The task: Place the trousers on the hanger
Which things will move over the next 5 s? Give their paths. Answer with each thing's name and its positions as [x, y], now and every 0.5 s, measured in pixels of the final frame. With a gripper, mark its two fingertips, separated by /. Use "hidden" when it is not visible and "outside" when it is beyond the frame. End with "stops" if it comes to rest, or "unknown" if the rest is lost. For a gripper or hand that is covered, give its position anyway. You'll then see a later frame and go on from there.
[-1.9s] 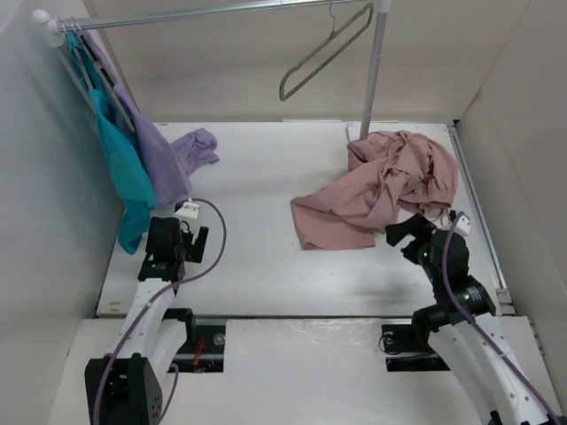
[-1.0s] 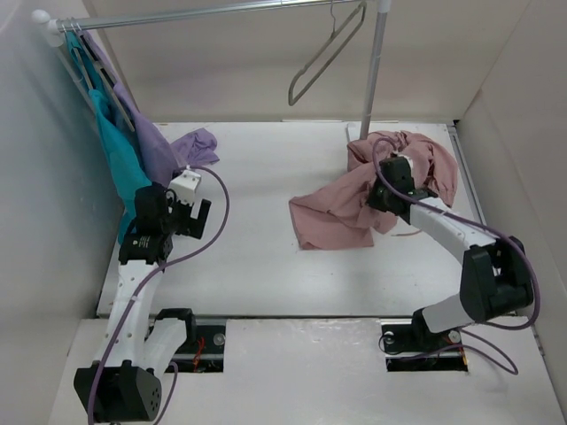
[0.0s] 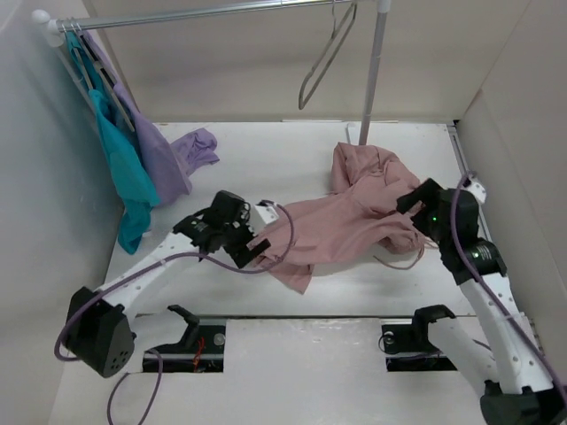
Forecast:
pink trousers: [351, 212] [351, 211] [332, 190] [327, 192] [326, 194] [340, 196] [351, 199] [354, 200] [351, 199] [341, 191] [347, 237]
robot's left gripper: [234, 229]/[252, 256] [257, 250]/[258, 252] [213, 153]/[215, 154] [208, 180]/[209, 181] [215, 164]/[217, 166] [220, 165]/[240, 183] [264, 233]/[276, 254] [274, 224]/[284, 236] [259, 214]/[260, 215] [147, 200]/[149, 201] [133, 281]/[158, 298]
robot's right gripper: [398, 199]/[421, 218] [392, 229]/[405, 244] [406, 156]/[406, 156] [403, 178]/[403, 178] [417, 173]/[417, 173] [442, 151]/[442, 151] [435, 161]/[435, 161] [434, 174]/[434, 174] [435, 171]/[435, 171] [477, 161]/[477, 161] [480, 224]/[482, 228]

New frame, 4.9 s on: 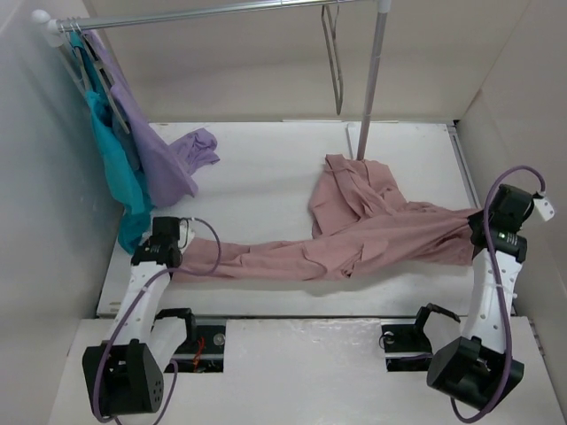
pink trousers: [349, 236] [339, 244] [338, 246] [339, 250] [339, 251] [339, 251] [339, 246] [336, 231] [331, 231] [328, 235] [326, 234]
robot's left gripper: [143, 273]/[150, 277] [141, 242]/[172, 262] [167, 278]/[176, 286] [152, 247]/[175, 267] [259, 203]/[278, 227] [309, 196]/[328, 212] [309, 204]/[310, 205] [204, 114]/[205, 115] [211, 190]/[212, 191] [216, 224]/[227, 244] [229, 170]/[250, 182]
robot's right gripper: [481, 221]/[481, 221] [476, 214]/[490, 244] [441, 243]/[451, 265] [471, 221]/[481, 249] [452, 181]/[474, 204] [435, 208]/[457, 225] [449, 213]/[449, 213] [477, 173]/[477, 173] [462, 174]/[462, 174] [462, 157]/[462, 157] [441, 169]/[441, 169]

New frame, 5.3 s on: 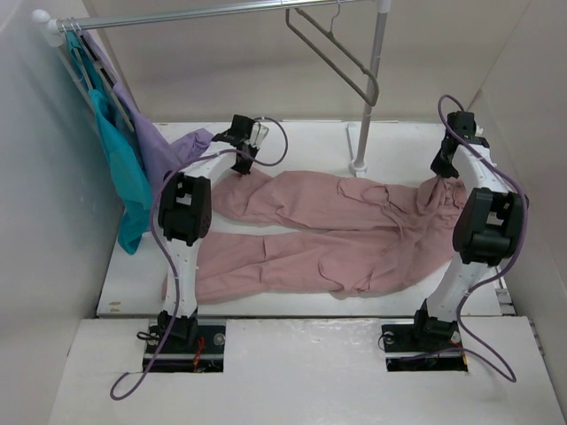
pink trousers: [324, 234] [324, 231] [324, 231] [324, 231] [322, 226] [322, 227] [322, 227] [322, 224] [323, 216] [327, 205] [329, 193]
robot's left gripper: [242, 171]/[244, 173] [181, 157]/[182, 157] [214, 168]/[234, 174] [225, 175]/[227, 175] [192, 165]/[206, 168] [186, 187]/[206, 198] [186, 270]/[194, 294] [182, 285]/[184, 295] [181, 259]/[182, 261] [179, 219]/[180, 220] [198, 165]/[199, 166]
robot's right gripper: [443, 176]/[443, 176] [462, 156]/[462, 156] [454, 158]/[454, 158] [449, 166]/[449, 166] [429, 146]/[449, 155] [443, 176]/[467, 195] [452, 196]/[471, 219] [453, 224]/[463, 236] [470, 222]/[470, 222] [498, 216]/[498, 216] [495, 192]/[495, 192]

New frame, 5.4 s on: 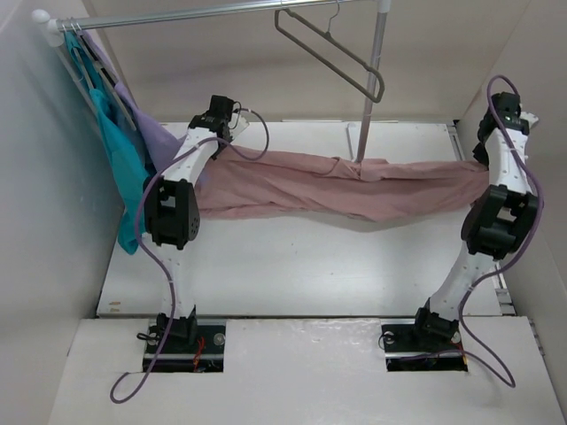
pink trousers: [330, 184] [330, 189] [330, 189] [332, 197] [333, 206] [334, 220] [331, 230] [331, 230] [331, 230] [331, 225] [331, 224]
robot's left gripper: [202, 153]/[203, 154] [190, 144]/[212, 163] [192, 161]/[215, 184] [201, 187]/[215, 212] [201, 207]/[202, 208] [179, 245]/[182, 248] [168, 240]/[184, 263] [224, 211]/[238, 238] [261, 224]/[263, 228] [258, 206]/[262, 212] [242, 181]/[264, 202]
robot's right gripper: [489, 167]/[492, 169] [456, 156]/[482, 166] [451, 172]/[478, 188] [443, 194]/[462, 213] [451, 207]/[451, 207] [447, 231]/[459, 248] [475, 208]/[489, 227] [389, 205]/[415, 220] [390, 213]/[391, 213] [383, 189]/[385, 191] [382, 172]/[404, 181]

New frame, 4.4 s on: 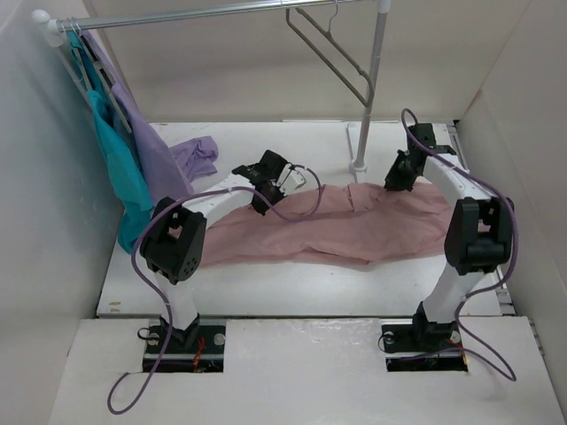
robot's left gripper: [262, 207]/[263, 208] [243, 183]/[265, 203] [207, 201]/[228, 228] [177, 246]/[189, 260] [184, 255]/[185, 256] [181, 256]/[182, 258] [169, 260]/[170, 261] [162, 254]/[182, 280] [157, 236]/[183, 259] [160, 241]/[188, 258] [161, 241]/[190, 257]
robot's right gripper: [386, 188]/[386, 189] [383, 174]/[400, 184] [343, 222]/[369, 222] [312, 270]/[335, 259] [307, 254]/[330, 243] [317, 245]/[320, 242] [325, 248]/[325, 248] [356, 208]/[386, 208] [446, 213]/[465, 237] [449, 220]/[464, 244] [459, 224]/[460, 225]

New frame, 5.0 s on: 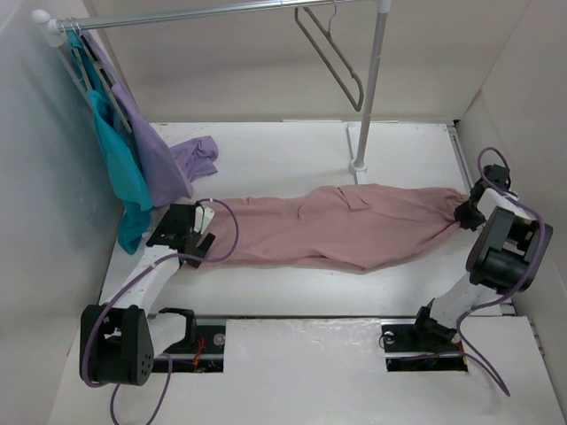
pink trousers: [324, 228] [337, 213] [363, 211] [372, 217] [364, 220] [341, 222] [327, 224] [322, 227] [318, 231] stops
robot's left gripper: [161, 241]/[190, 257] [166, 244]/[194, 260] [187, 233]/[214, 252] [204, 233]/[227, 254] [222, 234]/[239, 250] [235, 244]/[236, 245] [234, 243]/[237, 245] [206, 215]/[217, 224] [195, 201]/[215, 212] [206, 192]/[230, 205] [230, 217]/[245, 231]
robot's right gripper: [459, 224]/[460, 224] [479, 159]/[480, 159] [514, 141]/[515, 142] [475, 127]/[476, 128] [422, 167]/[424, 167] [348, 159]/[349, 159] [290, 175]/[291, 175] [277, 183]/[278, 183] [240, 220]/[262, 211] [265, 232]/[291, 222] [370, 225]/[370, 225]

